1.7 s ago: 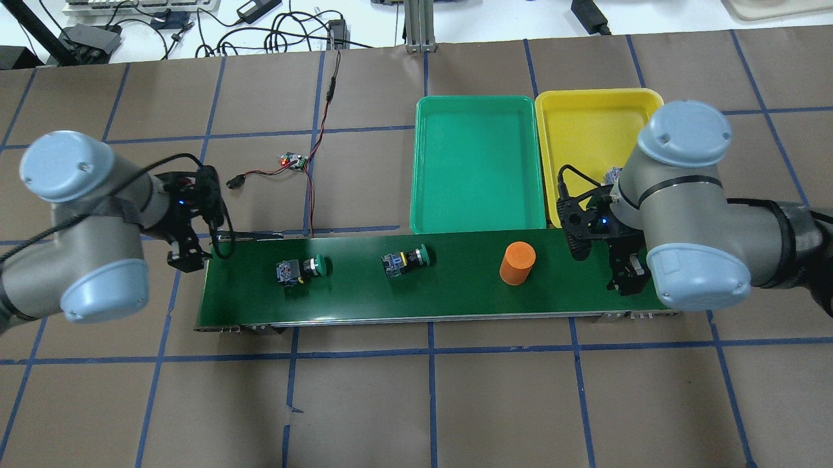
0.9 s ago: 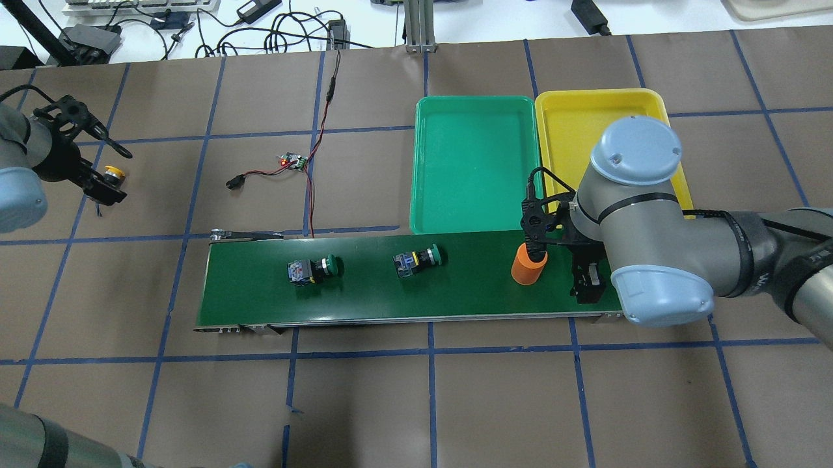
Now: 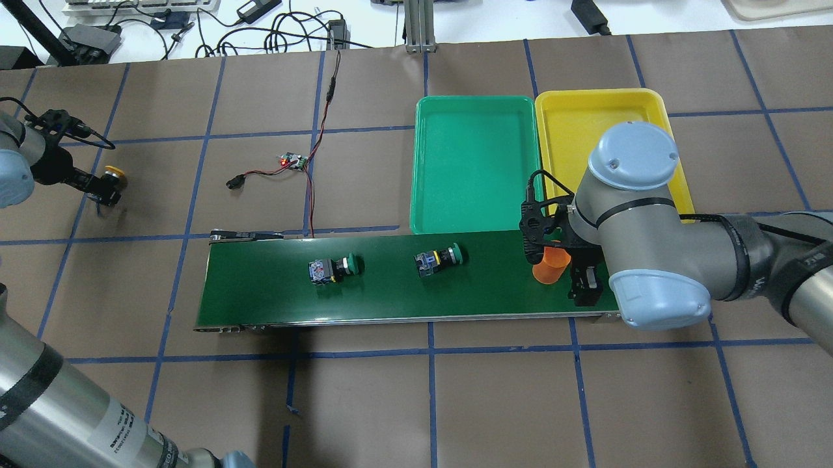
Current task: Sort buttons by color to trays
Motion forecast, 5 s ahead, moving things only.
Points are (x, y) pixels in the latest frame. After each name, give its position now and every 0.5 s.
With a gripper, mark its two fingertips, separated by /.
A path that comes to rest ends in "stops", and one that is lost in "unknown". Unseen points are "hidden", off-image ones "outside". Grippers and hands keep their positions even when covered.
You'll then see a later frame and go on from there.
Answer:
green push button: (439, 259) (448, 259) (457, 259) (464, 258) (474, 257) (487, 257) (497, 257) (506, 257) (517, 257) (527, 257) (534, 257)
green push button: (333, 269) (341, 269) (351, 268) (359, 268) (368, 268) (380, 268) (390, 267) (401, 267) (411, 266) (422, 266) (428, 265)
yellow push button: (109, 182) (110, 182) (107, 172) (137, 192) (189, 220) (263, 251) (285, 261) (306, 271) (319, 273) (329, 273) (336, 273)
plain orange cylinder: (552, 263) (559, 263) (567, 263) (575, 263) (585, 263) (595, 263) hidden hidden hidden hidden hidden
robot's left gripper: (84, 187)/(117, 199) (96, 193)/(115, 199) (98, 183)/(111, 191) (131, 203)/(140, 218) (200, 225)/(201, 245) (261, 248)/(257, 270) (282, 251)/(274, 284) (254, 214)/(250, 264) (196, 161)/(222, 201) (194, 149)/(245, 168) (184, 201)/(254, 196)
robot's right gripper: (573, 293)/(568, 244) (573, 292)/(568, 243) (572, 292)/(567, 243) (572, 292)/(567, 243) (570, 293)/(564, 244) (567, 293)/(561, 245) (564, 289)/(559, 241) (557, 286)/(552, 239) stops

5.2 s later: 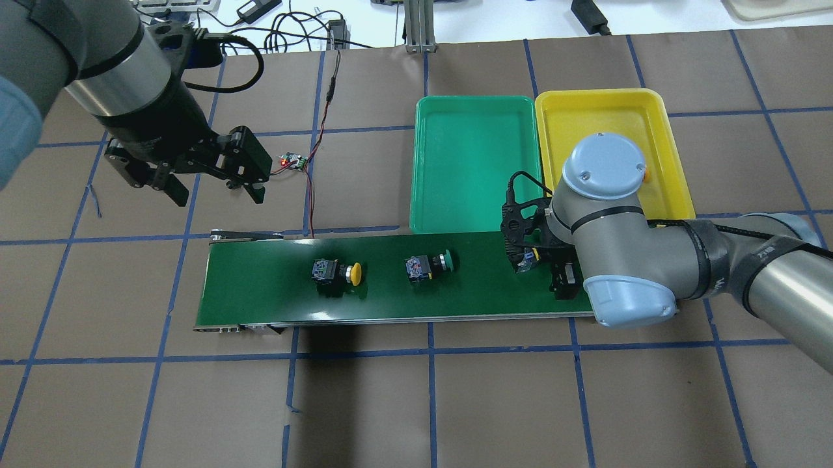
green push button: (536, 257) (548, 254) (532, 217) (503, 182) stops
green push button: (429, 265) (444, 265) (453, 265) (462, 264) (472, 264) (481, 263) (492, 263) (502, 263) (512, 262) (520, 261) (532, 261)
yellow push button: (337, 273) (350, 272) (360, 272) (368, 272) (379, 270) (388, 270) (398, 270) (408, 269) (419, 269) (426, 269) (437, 268)
plain orange cylinder: hidden hidden (708, 286) (724, 333) stops
robot's left gripper: (166, 202)/(237, 194) (149, 183)/(219, 178) (146, 154)/(216, 149) (117, 164)/(192, 160) (129, 175)/(203, 170) (132, 162)/(204, 157) (133, 160)/(205, 154) (133, 155)/(205, 149) (135, 155)/(207, 150) (133, 155)/(205, 150) (127, 147)/(200, 142)
robot's right gripper: (554, 284)/(549, 239) (552, 268)/(549, 250) (540, 223)/(538, 207) (508, 188)/(505, 174) (509, 199)/(502, 164) (550, 231)/(540, 187) (597, 275)/(590, 228) (592, 279)/(585, 232) (591, 281)/(584, 234) (589, 282)/(582, 234) (584, 283)/(576, 235)

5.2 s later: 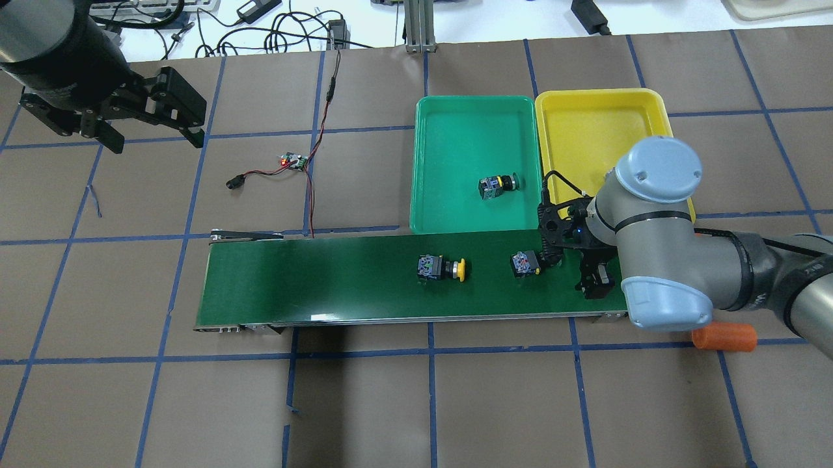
green push button: (536, 261) (547, 261) (558, 261) (564, 257) (545, 231) (510, 193) (504, 204) (504, 221) stops
yellow push button: (441, 268) (452, 268) (463, 268) (474, 267) (485, 266) (497, 266) (507, 266) (518, 265) (528, 265) (537, 265) (550, 265)
robot's left gripper: (126, 147)/(199, 141) (137, 158)/(207, 153) (141, 153)/(210, 150) (146, 160)/(214, 157) (143, 148)/(212, 145) (125, 144)/(198, 137) (128, 145)/(200, 138) (130, 142)/(202, 135) stops
robot's right gripper: (580, 284)/(572, 236) (568, 285)/(560, 237) (565, 283)/(557, 236) (562, 267)/(558, 242) (554, 234)/(550, 214) (507, 192)/(502, 175) (506, 198)/(498, 170) (538, 208)/(528, 166) (589, 265)/(583, 218) (590, 286)/(585, 239) (577, 291)/(571, 243)

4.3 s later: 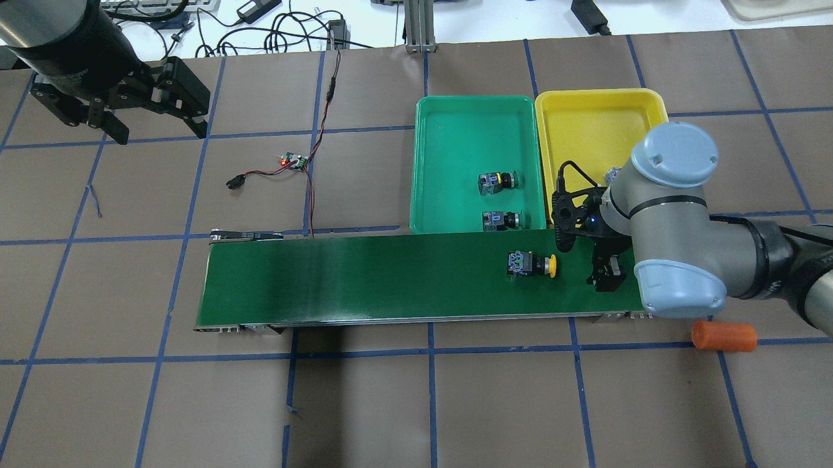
yellow push button: (532, 265) (545, 265) (557, 265) (569, 261) (580, 228) (592, 194) (596, 172) stops
robot's right gripper: (591, 283)/(586, 235) (587, 288)/(582, 241) (561, 293)/(556, 245) (559, 275)/(553, 238) (560, 221)/(557, 199) (579, 170)/(576, 150) (603, 177)/(598, 147) (615, 172)/(607, 128) (640, 163)/(621, 112) (669, 190)/(643, 130) (659, 192)/(651, 131)

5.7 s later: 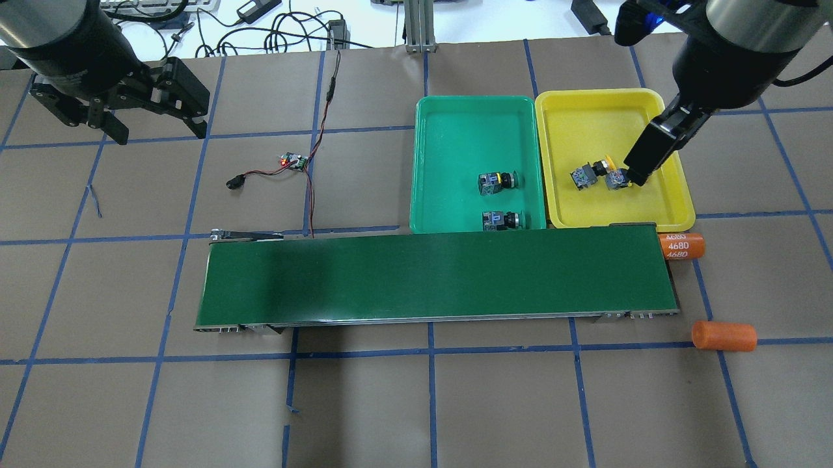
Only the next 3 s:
robot's right gripper: (630, 172)/(691, 139) (607, 155)/(685, 155) (608, 153)/(688, 160) (613, 153)/(694, 158) (612, 146)/(691, 152) (604, 132)/(678, 137) (603, 119)/(676, 121)

